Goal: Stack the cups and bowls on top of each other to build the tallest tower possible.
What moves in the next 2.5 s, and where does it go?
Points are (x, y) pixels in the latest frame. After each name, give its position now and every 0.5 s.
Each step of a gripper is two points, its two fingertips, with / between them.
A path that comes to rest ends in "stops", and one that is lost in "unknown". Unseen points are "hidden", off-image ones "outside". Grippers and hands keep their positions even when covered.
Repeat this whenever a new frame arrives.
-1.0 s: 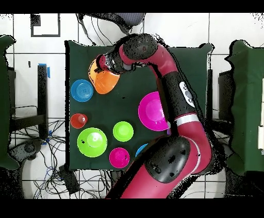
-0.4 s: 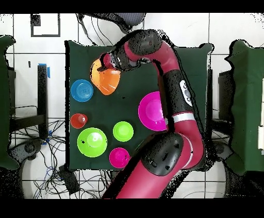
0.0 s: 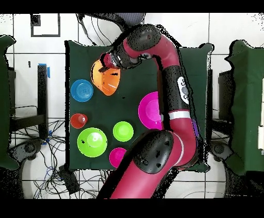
orange bowl: (106, 76) (108, 76) (113, 74) (122, 72) (126, 73) (125, 75)
gripper: (102, 71)/(102, 71) (109, 70)/(109, 70) (120, 68)/(120, 68) (133, 66)/(133, 66) (142, 66)/(142, 66) (132, 70)/(137, 69)

